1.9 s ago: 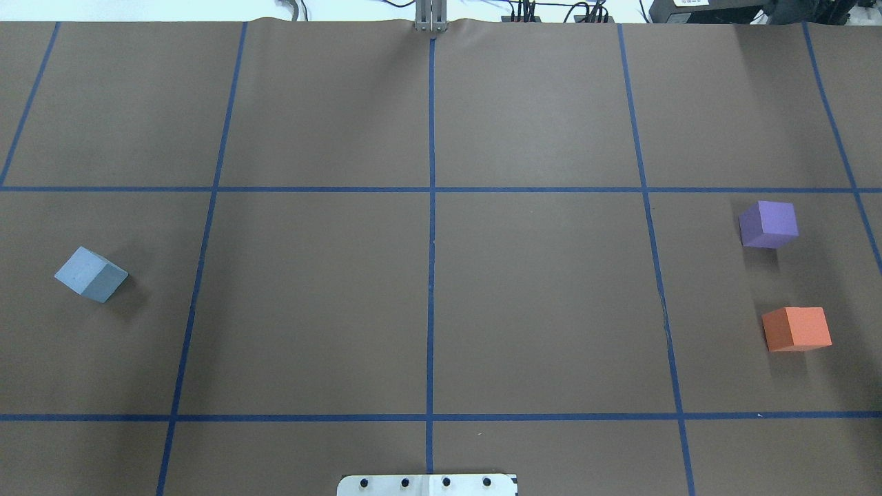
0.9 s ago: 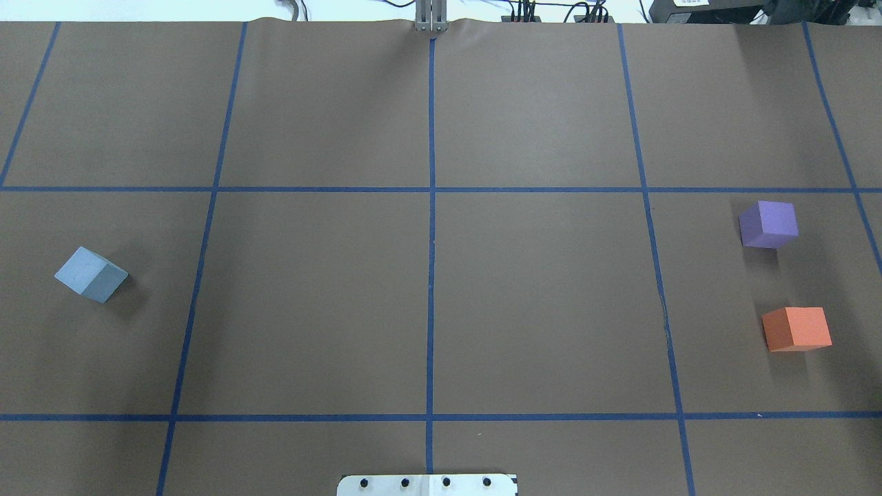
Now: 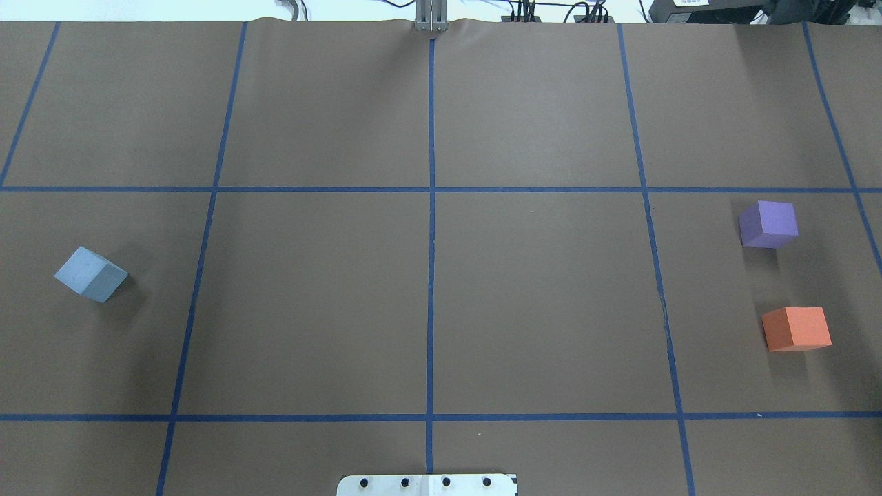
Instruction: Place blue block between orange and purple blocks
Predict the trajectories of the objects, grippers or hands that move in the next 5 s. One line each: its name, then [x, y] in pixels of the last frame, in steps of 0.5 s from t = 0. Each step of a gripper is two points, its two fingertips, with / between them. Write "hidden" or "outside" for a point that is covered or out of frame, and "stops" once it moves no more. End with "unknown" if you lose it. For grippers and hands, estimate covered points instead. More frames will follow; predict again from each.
light blue block: [91, 274] [91, 274] [91, 274] [91, 274] [147, 267] [214, 259] [281, 251] [379, 250] [426, 251] stops
robot's left gripper: outside [15, 228]/[51, 252] [59, 252]/[98, 276] [72, 265]/[111, 288] [85, 272]/[110, 287] [127, 251]/[152, 265] [246, 241]/[274, 248] [380, 256]/[410, 258] [416, 254]/[447, 255] [407, 239]/[458, 243] [333, 170]/[381, 181]

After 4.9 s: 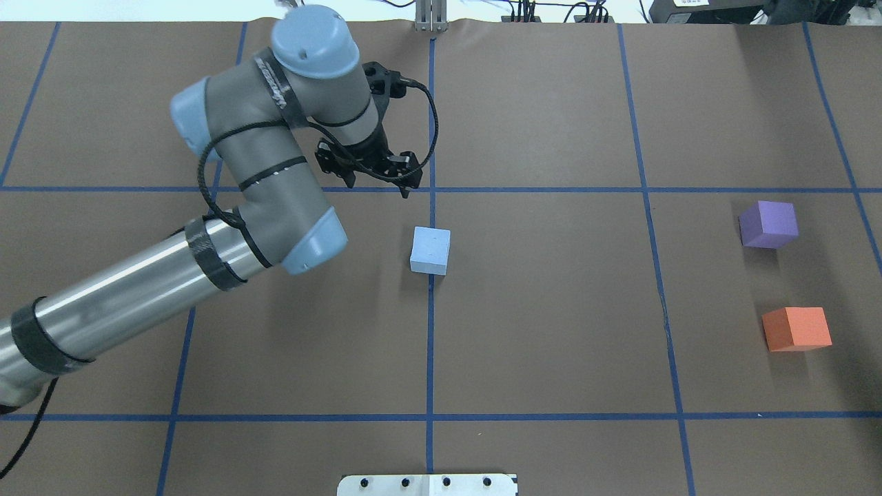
light blue block: [430, 251] [430, 251] [430, 251] [430, 251] [430, 251] [430, 251] [430, 251] [432, 251] [433, 251] [472, 225] [615, 176]
robot's left gripper: [354, 183]/[403, 193] [189, 113]/[228, 135] outside/[12, 121] outside outside outside outside outside outside outside outside
robot's right gripper: outside [870, 156]/outside [639, 166]/[693, 165] [501, 218]/[558, 219] [440, 235]/[494, 238] [415, 243]/[467, 247] [409, 245]/[459, 249] [407, 252]/[456, 254] [416, 255]/[449, 256] [448, 231]/[479, 232] [588, 182]/[621, 179]

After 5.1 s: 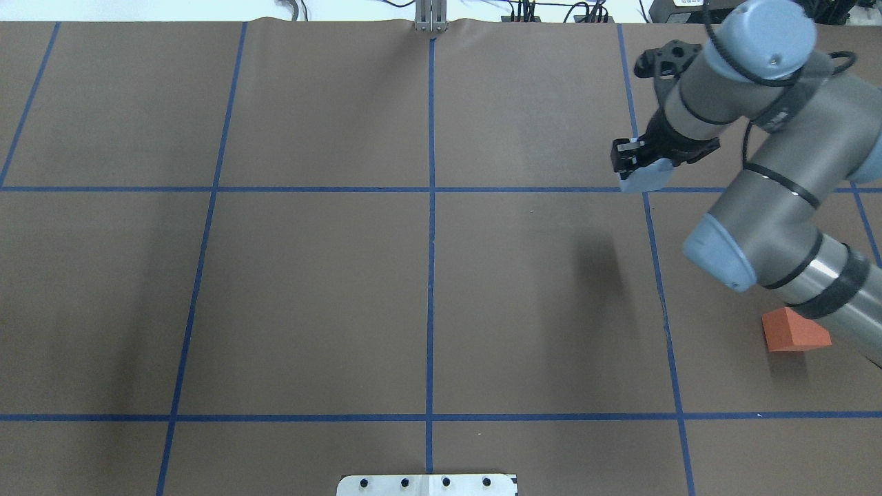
light blue block: [642, 167] [754, 207] [807, 243] [805, 255] [790, 268] [782, 273] stops
robot's right gripper: [615, 179]/[648, 175] [730, 215]/[765, 211] [787, 252]/[821, 251] [782, 259]/[812, 261] [767, 275]/[798, 275] [759, 280]/[790, 280] [748, 277]/[795, 275] [778, 257]/[827, 255] outside outside outside

